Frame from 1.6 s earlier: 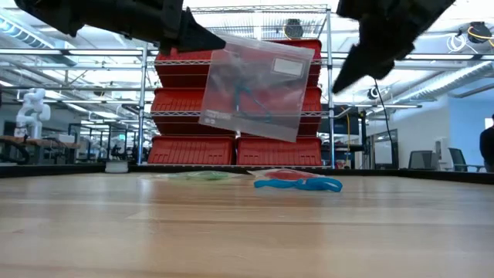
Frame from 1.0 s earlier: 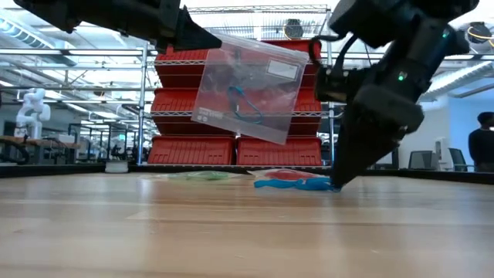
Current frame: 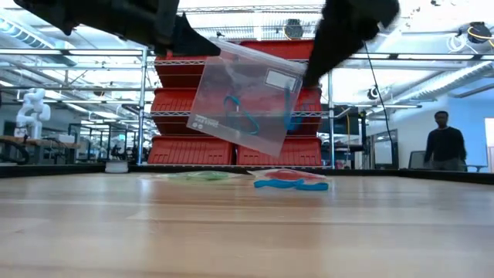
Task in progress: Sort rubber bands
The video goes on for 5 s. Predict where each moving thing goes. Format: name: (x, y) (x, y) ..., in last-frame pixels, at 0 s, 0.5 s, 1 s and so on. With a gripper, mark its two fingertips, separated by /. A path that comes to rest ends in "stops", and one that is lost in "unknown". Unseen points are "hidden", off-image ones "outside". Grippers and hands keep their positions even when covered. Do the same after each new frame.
clear zip bag: (246, 97) (247, 100) (247, 103) (247, 104) (246, 105) (244, 106) (244, 105) (245, 105) (232, 109) (237, 108) (239, 107)
blue rubber band: (241, 116) (240, 119) (240, 121) (240, 123) (239, 123) (235, 124) (237, 124) (237, 125) (221, 128) (229, 131) (239, 130)
blue rubber band: (294, 109) (284, 80) (273, 52) (269, 37) (271, 44) (265, 49) (262, 54) (257, 56) (249, 67) (249, 64) (253, 71)
robot's right gripper: (304, 88)/(304, 88) (273, 29)/(273, 29) (272, 28)/(272, 28) (273, 27)/(273, 27) (277, 36)/(277, 36) (271, 48)/(271, 48) (268, 56)/(268, 56) (260, 53)/(260, 53) (251, 67)/(251, 67) (252, 65)/(252, 65) (250, 76)/(250, 76)

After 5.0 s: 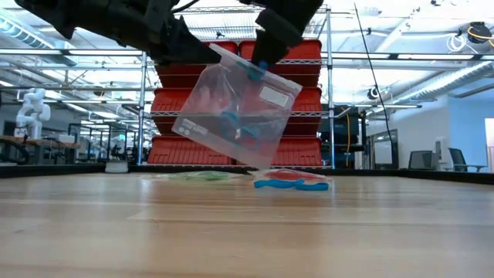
clear zip bag: (239, 107) (245, 105) (252, 103) (252, 103) (251, 103) (251, 103) (251, 103) (250, 104) (248, 104) (247, 104) (242, 105)
blue rubber band: (239, 130) (242, 134) (246, 138) (242, 139) (238, 138) stops
blue rubber band: (253, 71) (256, 61) (259, 51) (259, 54) (258, 60) (258, 62) (257, 64) (255, 79) (252, 103) (250, 127) (245, 130)
robot's right gripper: (250, 76)/(250, 76) (250, 58)/(251, 58) (255, 44)/(255, 45) (254, 36)/(254, 36) (258, 56)/(258, 56) (255, 48)/(255, 48) (254, 57)/(254, 57) (251, 56)/(253, 57) (289, 35)/(288, 38) (330, 124)/(326, 125) (303, 93)/(305, 94)

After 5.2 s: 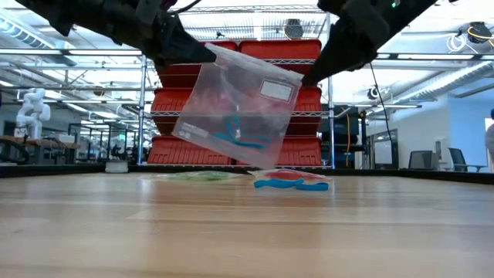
clear zip bag: (241, 107) (240, 107) (241, 107) (242, 107) (243, 105) (241, 99) (239, 97) (247, 102) (250, 105) stops
blue rubber band: (239, 142) (242, 143) (241, 143) (241, 143) (242, 142) (245, 133) (245, 131) (250, 138) (248, 142) stops
blue rubber band: (245, 131) (249, 134) (249, 134) (249, 134) (250, 133) (252, 124) (252, 123) (256, 130) (254, 133) stops
blue rubber band: (311, 186) (311, 186) (311, 186) (311, 186) (311, 186) (311, 186) (311, 186) (311, 186) (311, 186) (299, 150) (278, 90)
robot's left gripper: (215, 58)/(215, 58) (215, 59)/(215, 59) (215, 58)/(215, 58) (215, 58)/(215, 58) (215, 58)/(215, 58) (220, 59)/(220, 59) (224, 53)/(224, 53) (223, 59)/(223, 59) stops
robot's right gripper: (301, 83)/(303, 84) (299, 84)/(302, 85) (302, 77)/(306, 78) (306, 74)/(308, 77) (283, 77)/(283, 77) (273, 64)/(273, 64) (269, 66)/(270, 66) (283, 67)/(284, 70) (327, 133)/(321, 131) (310, 192)/(310, 185) (302, 152)/(302, 152)

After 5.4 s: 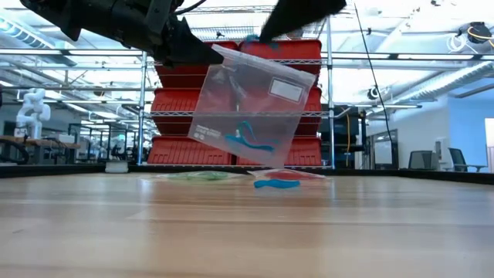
clear zip bag: (251, 107) (245, 107) (241, 108) (244, 108) (245, 108) (247, 108) (243, 110) (243, 111) (244, 112) (244, 112) (250, 107)
blue rubber band: (249, 144) (244, 144) (242, 145) (249, 145) (249, 145) (245, 147) (237, 148) (238, 149) (240, 150) (241, 150) (256, 143)
blue rubber band: (254, 136) (250, 136) (249, 137) (254, 137) (254, 137) (251, 139) (244, 141) (245, 142) (247, 143) (247, 143) (261, 136)
blue rubber band: (261, 42) (260, 53) (259, 62) (259, 62) (259, 59) (257, 55) (256, 70) (258, 75) (259, 80) stops
robot's right gripper: (259, 42)/(259, 42) (254, 48)/(254, 48) (257, 59)/(257, 59) (257, 60)/(257, 60) (255, 53)/(255, 53) (256, 50)/(256, 50) (252, 72)/(252, 72) (252, 69)/(253, 65) (270, 41)/(272, 38) (300, 102)/(303, 95) (284, 88)/(284, 88)

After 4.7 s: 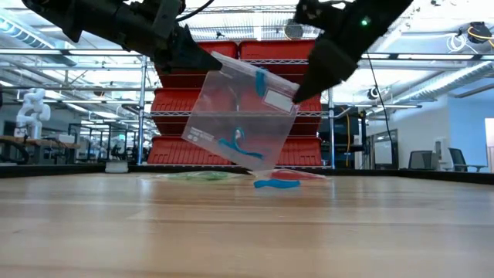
clear zip bag: (244, 112) (255, 104) (262, 107) (246, 112) (235, 116) (231, 117) stops
blue rubber band: (241, 150) (266, 138) (272, 141) (247, 146) (234, 150) (230, 152) stops
blue rubber band: (248, 143) (269, 131) (269, 133) (246, 138) (236, 143) (235, 145) (235, 146) stops
blue rubber band: (261, 83) (265, 78) (259, 134) (240, 136) (230, 140) (228, 143) (227, 144) stops
blue rubber band: (277, 184) (277, 184) (277, 184) (277, 184) (277, 184) (277, 184) (273, 153) (263, 72) (257, 66) (252, 79) (249, 85)
robot's left gripper: (221, 67)/(221, 67) (226, 66)/(226, 66) (228, 72)/(228, 72) (220, 80)/(220, 80) (212, 74)/(212, 74) stops
robot's right gripper: (294, 101)/(298, 95) (276, 72)/(276, 72) (286, 70)/(287, 70) (308, 110)/(303, 110) (286, 170)/(281, 163) (275, 193)/(271, 185) (279, 189)/(279, 189) (255, 58)/(255, 58) (245, 66)/(245, 66) (240, 91)/(240, 91) (239, 88)/(239, 88)

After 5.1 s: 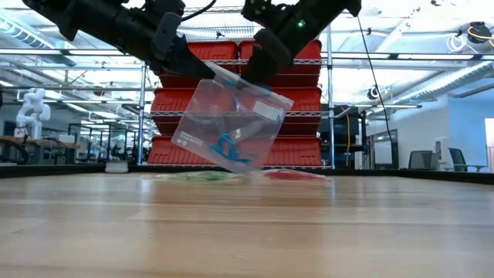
clear zip bag: (231, 119) (233, 120) (232, 119) (234, 116) (252, 108) (289, 96) (300, 112) (295, 146) (289, 180) (285, 179) (280, 179)
blue rubber band: (230, 155) (231, 156) (229, 156) (233, 151) (256, 140) (299, 129) (317, 138) (320, 160) (323, 181) (321, 183) (319, 185)
blue rubber band: (234, 148) (236, 150) (234, 150) (236, 145) (256, 135) (299, 125) (317, 135) (320, 158) (322, 181) (320, 182) (318, 183)
blue rubber band: (225, 146) (228, 148) (227, 148) (228, 144) (247, 135) (288, 125) (306, 134) (309, 157) (313, 179) stops
blue rubber band: (249, 85) (249, 92) (249, 92) (251, 106) (273, 123) (319, 113) (335, 125) (330, 152) (326, 178) (323, 179) (319, 180)
robot's left gripper: (213, 75)/(213, 75) (213, 76)/(213, 76) (213, 75)/(213, 75) (215, 72)/(215, 71) (225, 75)/(225, 75) (228, 77)/(230, 75) (223, 81)/(227, 79) (222, 84)/(226, 82) (223, 92)/(223, 90) (221, 94)/(221, 93) (221, 94)/(221, 94)
robot's right gripper: (238, 87)/(239, 86) (244, 50)/(248, 51) (298, 100)/(299, 98) (284, 109)/(284, 108) (268, 72)/(268, 72) (321, 68)/(321, 68) (375, 80)/(375, 80) (339, 106)/(336, 108) (354, 130)/(350, 126) (367, 175)/(367, 175) (353, 177)/(353, 177)

